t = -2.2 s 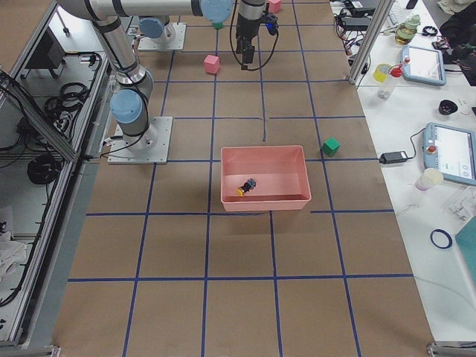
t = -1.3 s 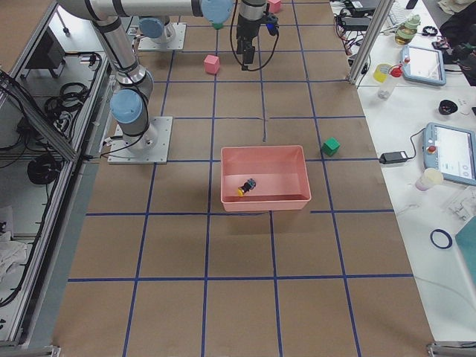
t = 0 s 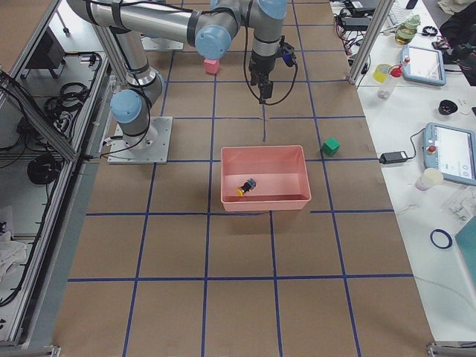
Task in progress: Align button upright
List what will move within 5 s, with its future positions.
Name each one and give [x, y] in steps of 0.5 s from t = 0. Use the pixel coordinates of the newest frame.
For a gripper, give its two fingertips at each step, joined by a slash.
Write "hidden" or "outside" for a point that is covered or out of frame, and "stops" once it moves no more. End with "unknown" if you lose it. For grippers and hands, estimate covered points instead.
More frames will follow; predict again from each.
yellow-capped black push button: [246, 187] [246, 187] [246, 187] [246, 187] [246, 187] [246, 187] [246, 187] [248, 185] [252, 182] [256, 179] [264, 161]
robot's right gripper: [254, 85]/[261, 102] [256, 122]/[271, 137] [251, 153]/[267, 168] [254, 162]/[270, 176] [252, 167]/[267, 180] [250, 170]/[265, 184] [247, 173]/[261, 186] [250, 180]/[255, 186] [254, 178]/[259, 184] [261, 171]/[266, 177] [270, 153]/[275, 159]

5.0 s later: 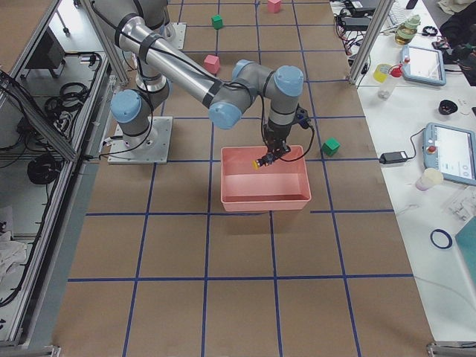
yellow-capped black push button: [264, 161] [271, 128] [277, 97] [279, 84] [280, 72] [280, 72] [279, 72] [279, 72] stops
robot's right gripper: [271, 152]/[275, 158] [280, 118]/[283, 124] [285, 92]/[287, 97] [286, 75]/[287, 80] [289, 67]/[290, 72] [290, 66]/[291, 71] [288, 67]/[289, 72] [286, 67]/[287, 72] [285, 69]/[286, 74] [285, 67]/[287, 74] [282, 57]/[287, 69]

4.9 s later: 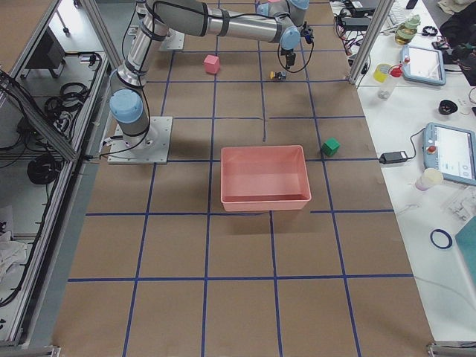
robot's left gripper: outside outside outside outside [261, 6]/[262, 15] [266, 28]/[268, 37] [265, 47]/[268, 56] [263, 58]/[266, 67] [263, 63]/[267, 72] [268, 66]/[272, 75] [271, 69]/[274, 78]
robot's right gripper: [283, 56]/[287, 69] [283, 63]/[288, 75] [286, 76]/[293, 90] [280, 83]/[288, 98] [268, 73]/[275, 89] [266, 65]/[270, 80] [264, 59]/[268, 74] [264, 54]/[266, 69] [263, 49]/[265, 65] stops

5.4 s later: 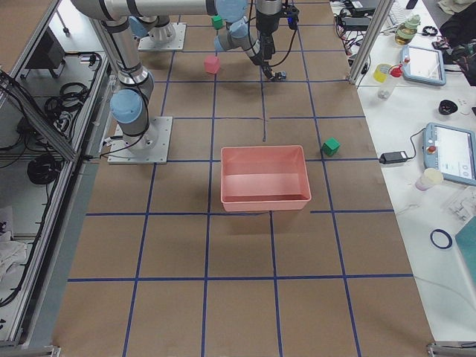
yellow-capped black push button: [278, 76] [278, 76] [278, 76] [279, 75] [279, 75] [278, 71] [273, 66] [265, 61] [257, 58] [254, 60] [250, 62]
robot's left gripper: [272, 71]/[275, 79] [272, 71]/[275, 79] [272, 72]/[275, 79] [273, 73]/[275, 78] [274, 73]/[275, 77] [273, 68]/[275, 72] [267, 62]/[269, 67] [261, 53]/[263, 58] [252, 52]/[255, 55] [249, 52]/[253, 55] [246, 57]/[251, 60]

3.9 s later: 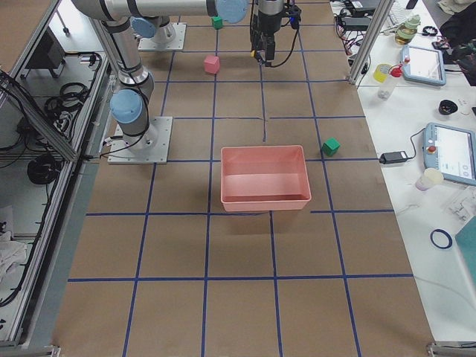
yellow-capped black push button: [258, 57] [254, 60] [250, 62] [248, 63] [246, 63] [245, 63] [244, 64] [243, 66] stops
robot's left gripper: [253, 52]/[256, 56] [250, 51]/[253, 54] [247, 56]/[252, 59] [245, 57]/[250, 60] [246, 56]/[252, 58] [241, 58]/[248, 60] [240, 59]/[246, 61] [239, 60]/[245, 63] [239, 61]/[245, 64] [238, 62]/[246, 65] [239, 56]/[253, 61]

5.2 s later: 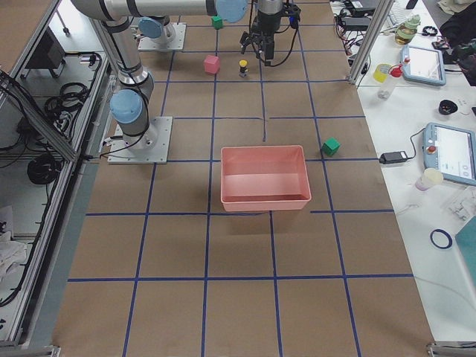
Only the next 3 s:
robot's left gripper: [242, 54]/[256, 58] [251, 37]/[262, 41] [252, 14]/[259, 19] outside outside outside outside

